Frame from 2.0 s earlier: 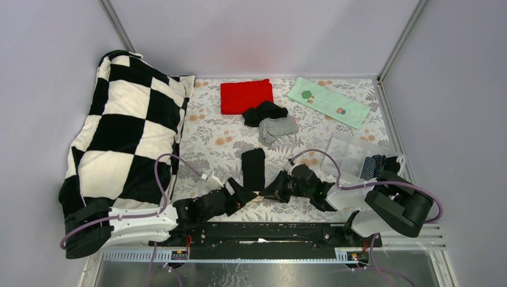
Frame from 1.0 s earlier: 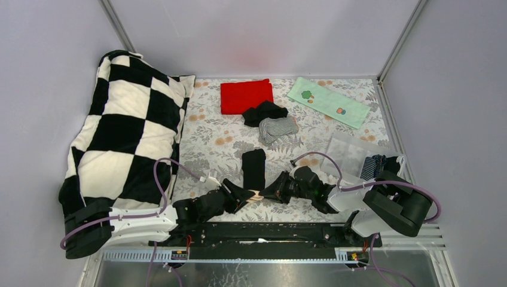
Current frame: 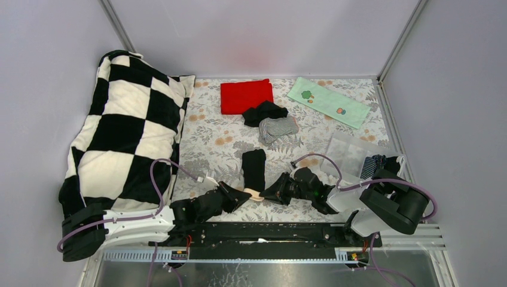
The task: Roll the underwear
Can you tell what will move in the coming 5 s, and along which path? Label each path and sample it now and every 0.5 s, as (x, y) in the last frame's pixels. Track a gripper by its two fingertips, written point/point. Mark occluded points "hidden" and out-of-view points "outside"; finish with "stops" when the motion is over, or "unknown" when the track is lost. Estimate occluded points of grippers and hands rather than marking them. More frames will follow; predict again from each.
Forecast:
robot's left gripper: (250, 195)/(250, 195) (249, 197)/(249, 197) (247, 197)/(247, 196) (244, 194)/(244, 194) (243, 195)/(243, 195) (242, 195)/(242, 194) (242, 195)/(242, 194) (242, 195)/(242, 194) (236, 200)/(242, 187) (230, 200)/(238, 185) (226, 197)/(236, 183)
robot's right gripper: (260, 195)/(261, 196) (262, 189)/(270, 194) (272, 167)/(286, 162) (272, 176)/(280, 161) (260, 206)/(259, 188) (256, 209)/(252, 192) (252, 202)/(249, 188) (251, 196)/(250, 192) (250, 196)/(250, 196) stops

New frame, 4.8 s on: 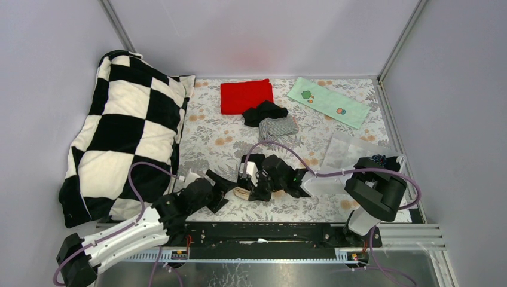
robot's left gripper: (227, 198)/(236, 184) (225, 193)/(237, 183) (228, 195)/(240, 188) (231, 192)/(241, 187) (233, 191)/(242, 187) (236, 189)/(245, 185) (239, 187)/(243, 185) (241, 185)/(243, 185) stops
robot's right gripper: (249, 198)/(249, 198) (252, 196)/(252, 196) (253, 192)/(253, 192) (253, 192)/(253, 192) (254, 192)/(254, 192) (254, 192)/(254, 192) (254, 192)/(254, 192) (251, 190)/(256, 189) (261, 183)/(268, 178) (262, 186)/(264, 172) (258, 198)/(255, 183)

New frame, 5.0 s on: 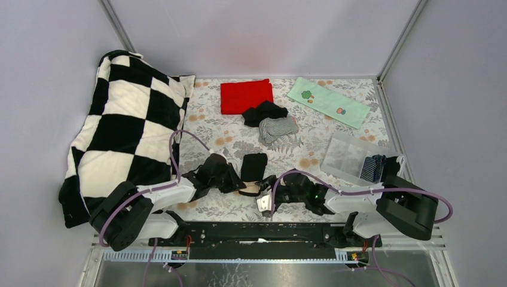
black underwear with beige waistband: (253, 174) (253, 175) (253, 175) (253, 176) (254, 179) (255, 179) (259, 179) (262, 178) (264, 178) (264, 173) (257, 170)
robot's left gripper: (244, 187)/(245, 186) (244, 187)/(245, 187) (243, 187)/(245, 187) (239, 187)/(242, 186) (231, 184)/(239, 180) (231, 184)/(239, 181) (231, 184)/(239, 181) (231, 185)/(239, 182) (235, 181)/(244, 178) (240, 178)/(250, 176) (242, 176)/(252, 174)
robot's right gripper: (258, 198)/(254, 184) (257, 199)/(252, 186) (255, 193)/(253, 188) (253, 190)/(253, 190) (255, 194)/(255, 194) (255, 194)/(255, 194) (258, 190)/(258, 190) (260, 187)/(260, 187) (265, 184)/(265, 184) (268, 179)/(268, 179) (262, 174)/(262, 174)

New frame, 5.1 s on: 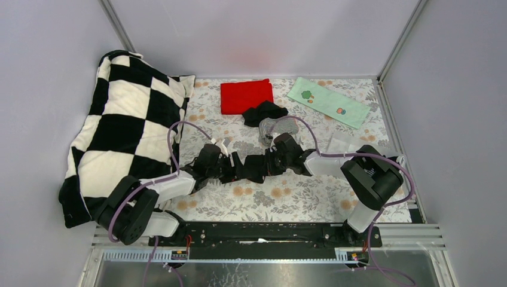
black underwear with beige waistband: (254, 169) (253, 170) (253, 171) (254, 171) (255, 171) (255, 173) (254, 178) (255, 181) (255, 182) (255, 184) (254, 188)
robot's left gripper: (241, 177)/(251, 174) (241, 174)/(250, 171) (246, 175)/(248, 174) (247, 174)/(249, 174) (248, 174)/(249, 174) (247, 177)/(248, 176) (247, 181)/(248, 181) (247, 185)/(248, 184) (247, 185)/(249, 185) (239, 170)/(248, 167) (232, 176)/(242, 173)
robot's right gripper: (262, 175)/(262, 175) (261, 176)/(261, 176) (259, 177)/(262, 176) (263, 179)/(271, 177) (271, 180)/(279, 178) (266, 181)/(271, 169) (266, 193)/(265, 178) (262, 198)/(257, 185) (260, 190)/(259, 187) (259, 191)/(259, 191) (257, 192)/(257, 192)

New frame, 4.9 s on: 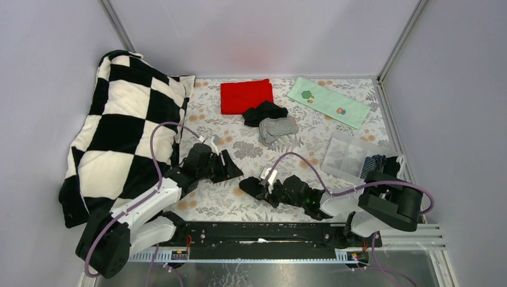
black underwear with beige waistband: (253, 188) (261, 185) (272, 182) (279, 182) (284, 182) (285, 182) (285, 182) (285, 183) (284, 182) (281, 178) (280, 175)
robot's left gripper: (233, 175)/(242, 172) (234, 179)/(243, 176) (244, 182)/(253, 179) (262, 179)/(271, 176) (269, 182)/(280, 178) (277, 183)/(288, 178) (282, 182)/(292, 178) (284, 181)/(291, 178) (286, 181)/(291, 180) (283, 177)/(287, 177) (283, 171)/(286, 173)
robot's right gripper: (257, 193)/(257, 193) (262, 188)/(262, 188) (272, 184)/(272, 184) (280, 185)/(280, 185) (285, 186)/(285, 186) (287, 187)/(287, 187) (287, 188)/(287, 188) (286, 188)/(286, 188) (287, 190)/(295, 196) (285, 187)/(297, 186) (284, 182)/(291, 180)

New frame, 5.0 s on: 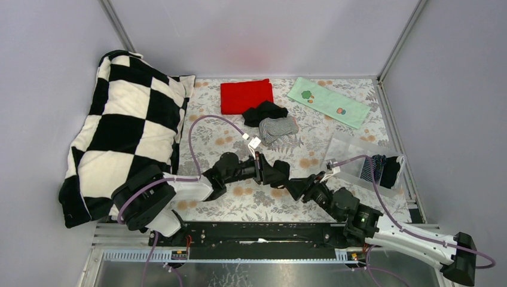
black underwear with beige waistband: (280, 174) (276, 177) (266, 189) (262, 193) (261, 193) (262, 194) (262, 194) stops
robot's left gripper: (282, 172)/(285, 173) (279, 174)/(283, 176) (269, 186)/(273, 188) (264, 191)/(268, 192) (264, 191)/(268, 193) (264, 192)/(268, 193) (265, 192)/(268, 194) (264, 193)/(269, 195) stops
robot's right gripper: (283, 182)/(290, 180) (279, 184)/(285, 183) (280, 183)/(286, 184) (270, 186)/(280, 188) (263, 184)/(272, 186) (260, 185)/(266, 186) (265, 186)/(265, 186) (267, 188)/(267, 188) stops

